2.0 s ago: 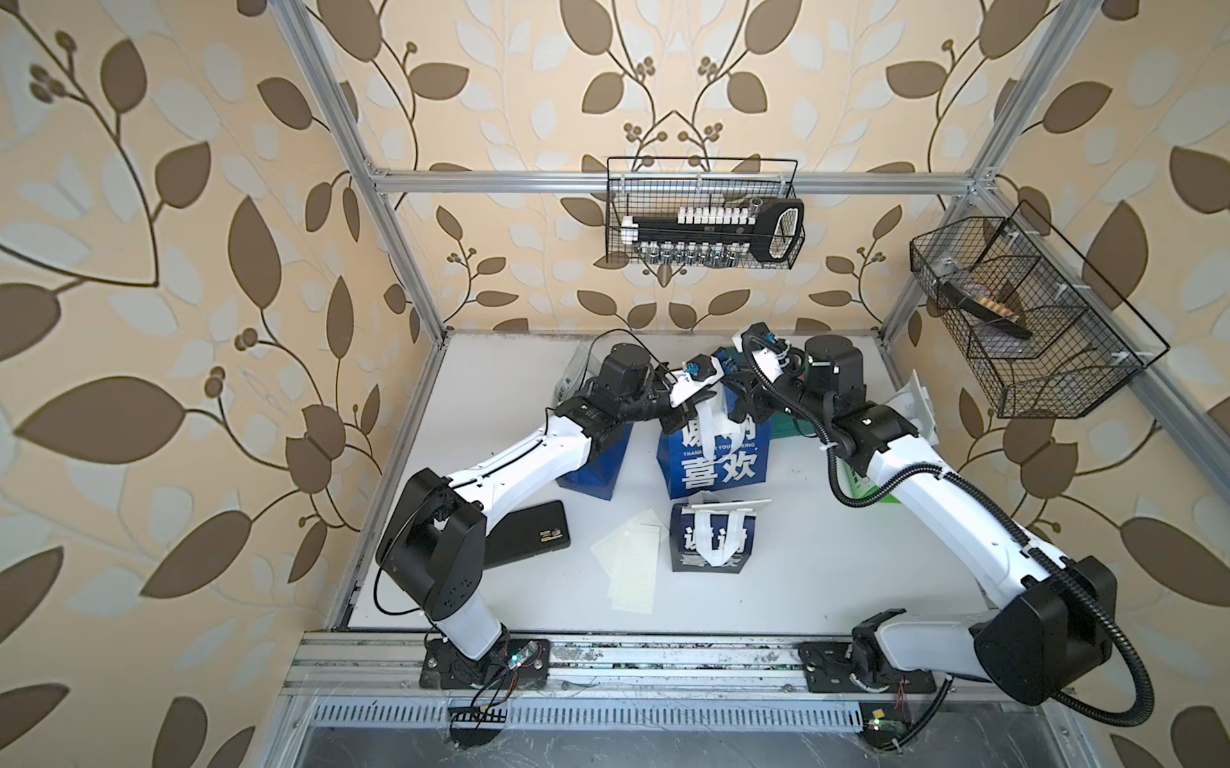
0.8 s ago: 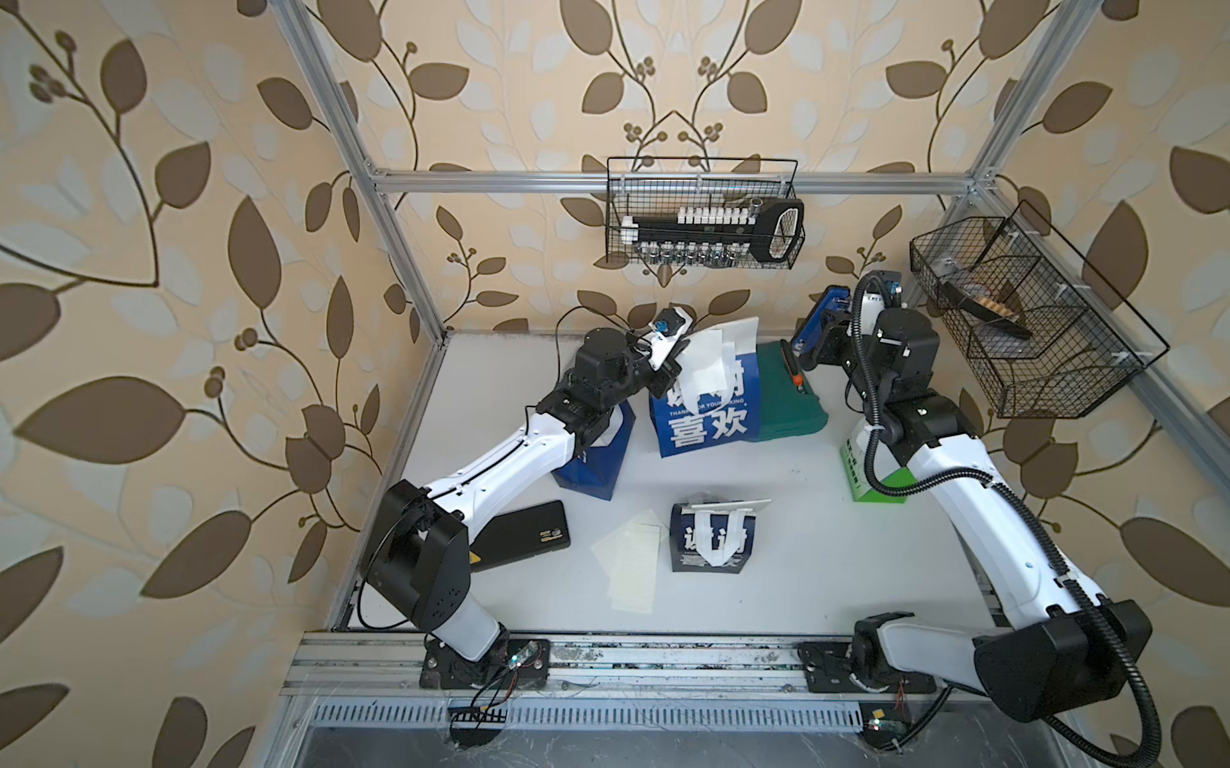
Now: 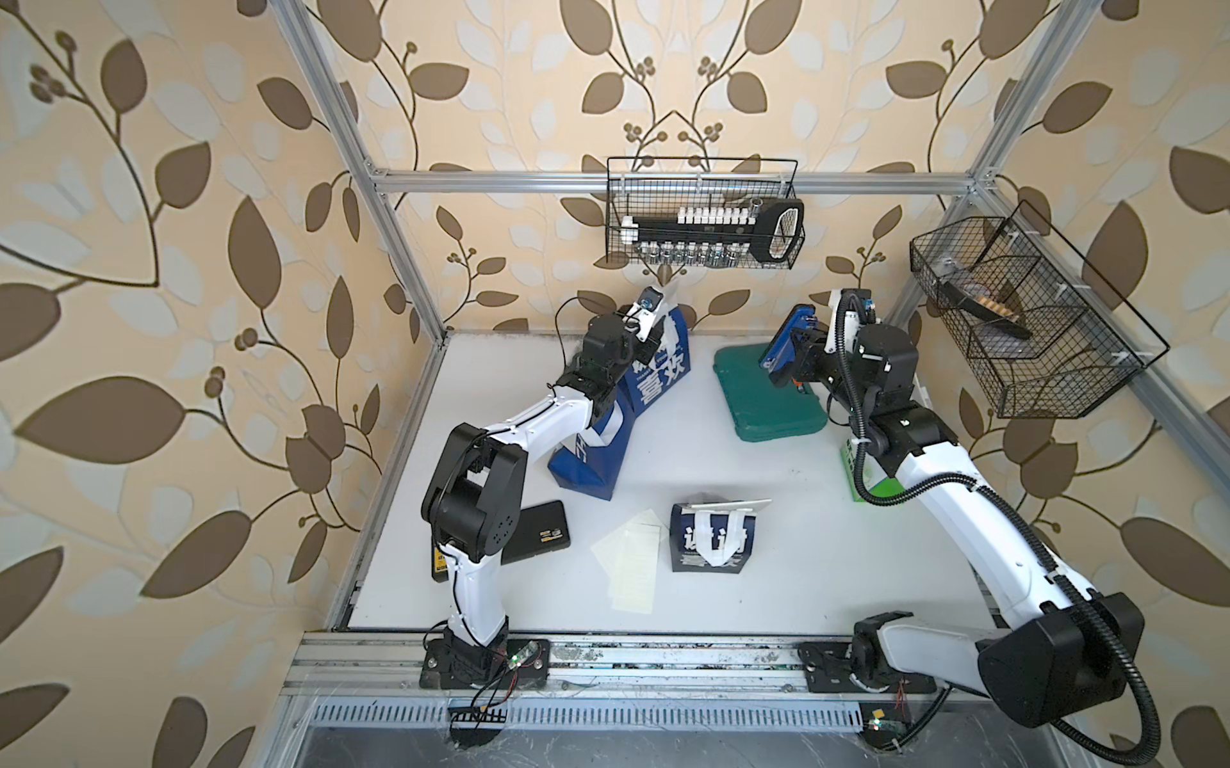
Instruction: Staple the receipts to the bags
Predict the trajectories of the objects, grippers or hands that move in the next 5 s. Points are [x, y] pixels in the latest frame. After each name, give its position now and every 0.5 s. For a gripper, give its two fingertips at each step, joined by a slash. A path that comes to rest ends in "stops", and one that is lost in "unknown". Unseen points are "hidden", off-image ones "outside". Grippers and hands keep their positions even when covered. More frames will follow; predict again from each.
blue bag with Latin lettering: [592, 436] [592, 436] [592, 436] [593, 434] [599, 424] [612, 417] [616, 417] [620, 418] [635, 424] [660, 441] [656, 438]
small navy bag with white handles: [713, 536] [713, 536] [713, 536] [713, 536] [713, 536] [713, 534] [710, 528] [733, 466] [803, 400] [805, 382] [793, 379]
blue stapler: [788, 344] [796, 405] [793, 476] [789, 490] stops
robot's left gripper: [642, 304]/[663, 316] [600, 243]/[656, 261] [512, 352]/[571, 351] [527, 413]/[577, 412] [577, 406]/[580, 406] [606, 401]/[608, 402] [613, 403]/[615, 404] [623, 407]/[625, 408] [637, 414]/[639, 415] [646, 429]/[648, 431] [642, 420]/[644, 421]
robot's right gripper: [795, 330]/[804, 331] [802, 389]/[811, 391] [802, 453]/[810, 457] [800, 466]/[808, 471] [785, 440]/[808, 452] [724, 436]/[742, 415] [712, 520]/[720, 490] [743, 439]/[744, 438] [823, 357]/[824, 357] [818, 338]/[819, 338] [798, 336]/[835, 332]

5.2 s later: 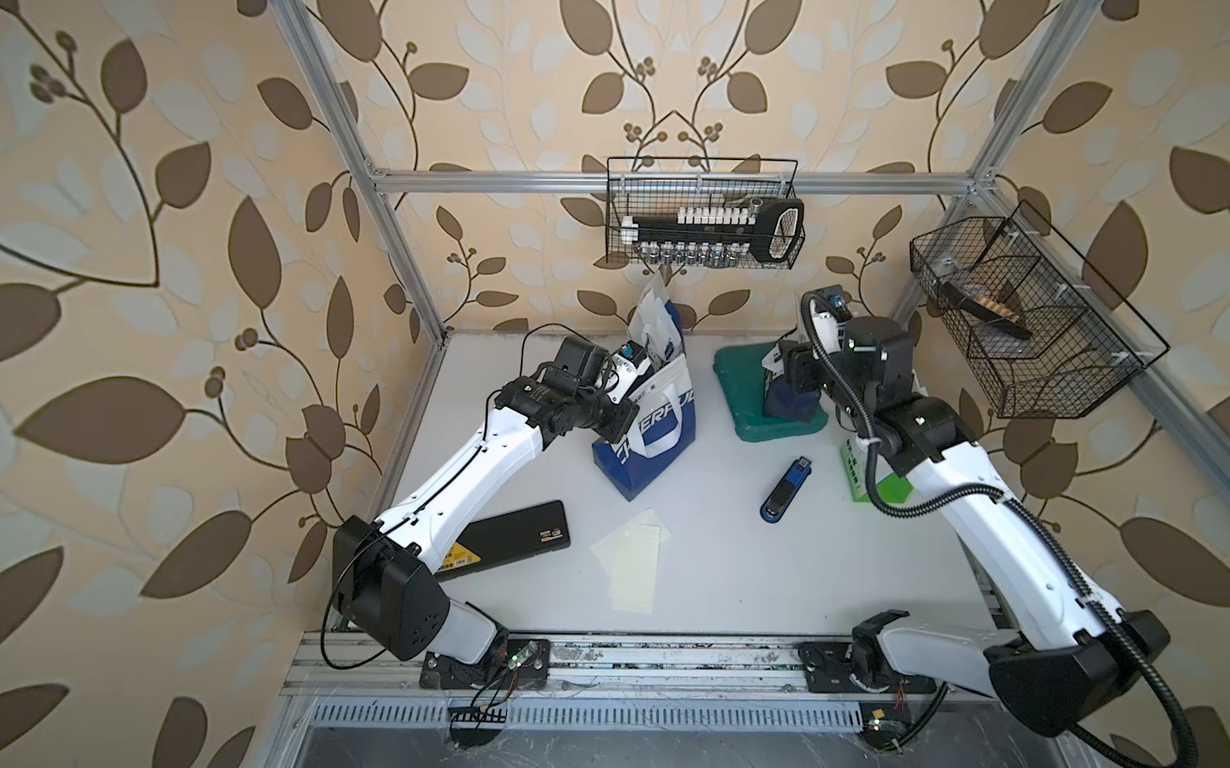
pale paper receipt: [634, 570] [634, 570] [634, 570] [651, 544] [667, 518] [671, 503] [680, 463] [670, 446] [674, 439] stops
pale paper receipt: [630, 563] [630, 563] [630, 563] [645, 539] [660, 515] [665, 518] [667, 523] stops
robot's left gripper: [633, 414]/[635, 415] [618, 400]/[620, 401] [611, 401]/[613, 402] [610, 400]/[612, 401] [619, 405]/[621, 406] [636, 416]/[638, 417] [645, 427]/[647, 428] [649, 432]/[657, 438] stops
robot's right gripper: [780, 344]/[818, 335] [677, 552]/[693, 520] [639, 560]/[653, 530] [652, 550]/[654, 547] [681, 509]/[681, 509] [685, 499]/[685, 498] [698, 459]/[699, 459] [687, 439]/[687, 438] [684, 427]/[685, 426] [677, 433]/[677, 432] [674, 430]/[680, 414]

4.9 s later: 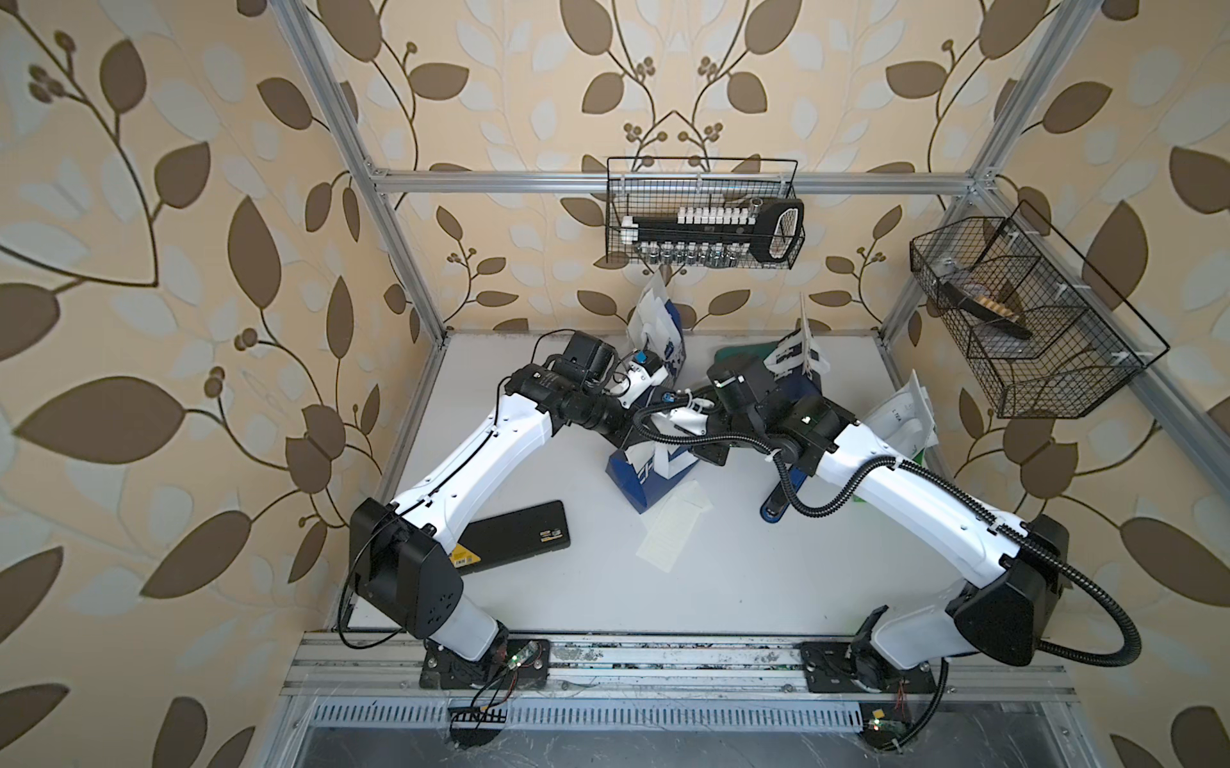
robot's right gripper: [676, 428]/[677, 426] [707, 402]/[725, 374] [697, 426]/[706, 406] [685, 417]/[685, 416] [682, 419]/[683, 419] [683, 423]/[683, 422] [683, 424]/[683, 423] [677, 423]/[680, 417] [679, 413]/[679, 412] [706, 386]/[725, 377] [789, 457]/[820, 470]

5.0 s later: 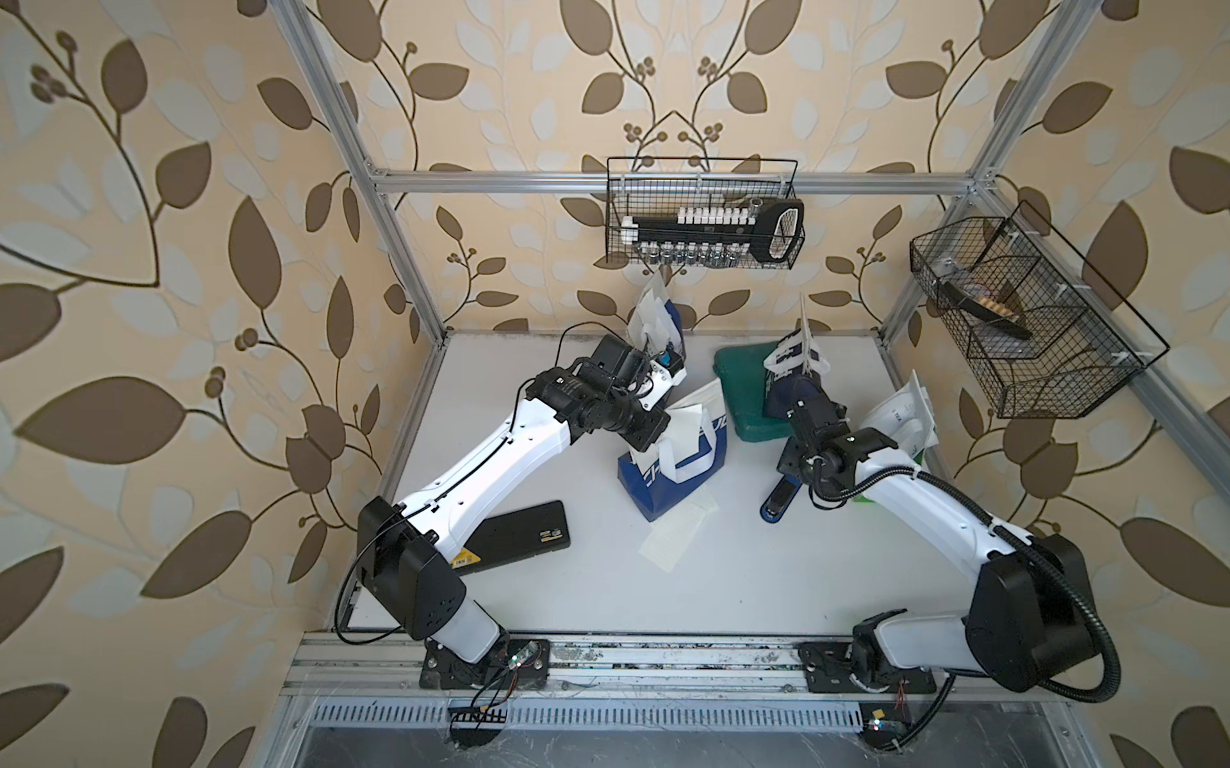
blue stapler: [786, 490] [788, 491] [768, 403] [715, 348] [704, 348] [703, 358] [705, 357] [707, 351] [702, 356] [698, 356] [710, 357]
robot's right gripper: [789, 462]/[820, 476] [788, 479]/[802, 488] [768, 409]/[775, 411] [709, 335]/[716, 335] [701, 341]/[708, 343] [702, 355]/[709, 357] [703, 357]/[711, 359] [707, 345]/[715, 347] [697, 355]/[706, 355] [691, 358]/[701, 357] [716, 346]/[726, 344]

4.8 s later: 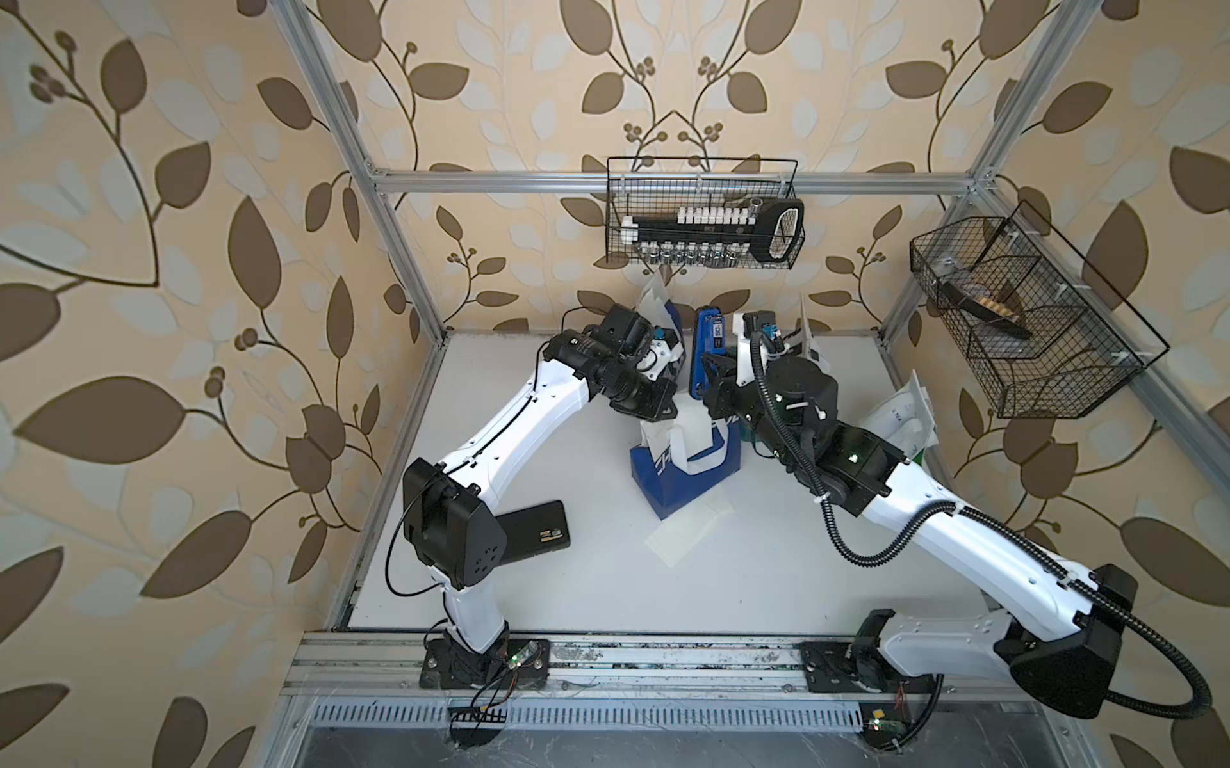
robot's right gripper: [706, 355]/[716, 353] [713, 357]/[723, 356] [719, 358]/[728, 359] [711, 344]/[719, 344] [702, 333]/[710, 334] [690, 340]/[699, 340] [693, 345]/[702, 345] [691, 336]/[700, 335] [694, 331]/[703, 330] [694, 344]/[703, 343] [693, 343]/[702, 342]

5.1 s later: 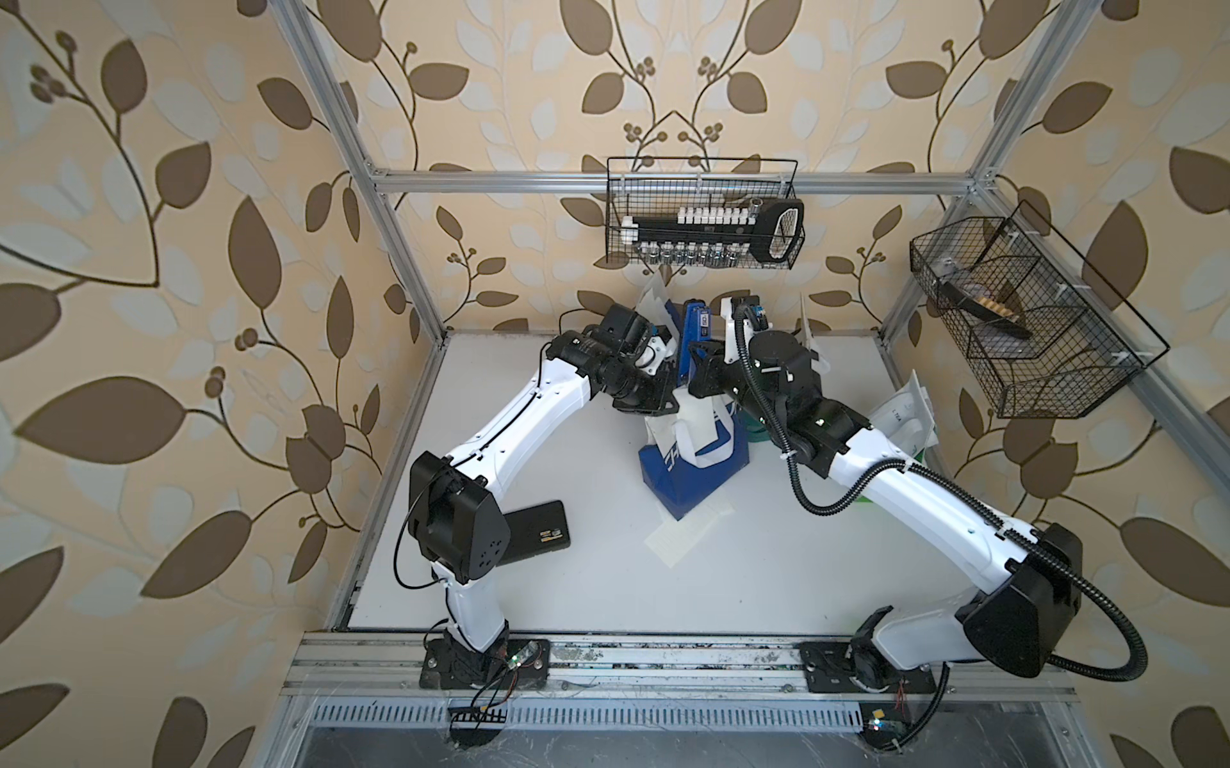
blue stapler: [694, 348] [690, 344] [687, 349] [686, 354] [688, 369] [688, 386] [688, 402] [689, 417] [690, 427] [686, 429] [680, 428]
robot's left gripper: [674, 408]/[676, 409] [671, 407]/[673, 407] [678, 405]/[680, 405] [680, 406]/[682, 405] [680, 408]/[682, 407] [672, 411]/[673, 412] [675, 414]/[676, 415] [674, 428]/[675, 430] [675, 427]/[676, 429] [674, 428]/[674, 430] [666, 433]/[666, 435]
robot's right gripper: [692, 344]/[701, 343] [688, 341]/[697, 340] [685, 344]/[694, 342] [682, 348]/[692, 346] [685, 364]/[695, 362] [688, 384]/[698, 381] [675, 388]/[702, 374] [718, 379]/[737, 346] [700, 430]/[703, 382] [682, 452]/[682, 408] [672, 446]/[672, 424]

